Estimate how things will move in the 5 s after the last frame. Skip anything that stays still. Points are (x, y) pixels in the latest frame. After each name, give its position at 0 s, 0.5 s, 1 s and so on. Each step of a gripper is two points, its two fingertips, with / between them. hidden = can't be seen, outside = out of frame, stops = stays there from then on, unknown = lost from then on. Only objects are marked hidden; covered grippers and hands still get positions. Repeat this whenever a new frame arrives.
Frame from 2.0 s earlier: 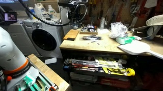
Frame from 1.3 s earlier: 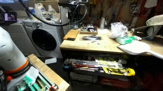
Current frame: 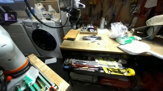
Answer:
gripper: (77, 29)/(72, 27) (77, 31)/(75, 29) (79, 31)/(76, 29) (81, 32)/(78, 29) (81, 35)/(78, 32) (80, 39)/(78, 35) (81, 40)/(80, 36) (81, 40)/(80, 38) (81, 39)/(81, 38) stops

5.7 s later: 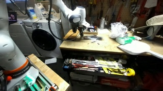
thin dark rod: (87, 38) (85, 37) (80, 34) (76, 31) (73, 27) (71, 26) (69, 26) (68, 29) (70, 32) stops
gripper: (81, 38)/(81, 38) (80, 37)/(80, 37) (75, 33)/(75, 33) (70, 29)/(69, 29) (67, 27)/(67, 27) (66, 28)/(65, 28) (65, 29)/(65, 28) (63, 32)/(63, 32) (64, 36)/(64, 36) (66, 36)/(66, 36) (68, 35)/(65, 34)

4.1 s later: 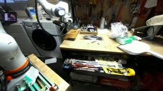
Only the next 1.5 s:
gripper: (64, 36)/(64, 36) (67, 36)/(66, 36) (69, 34)/(65, 33) (69, 33)/(64, 31)

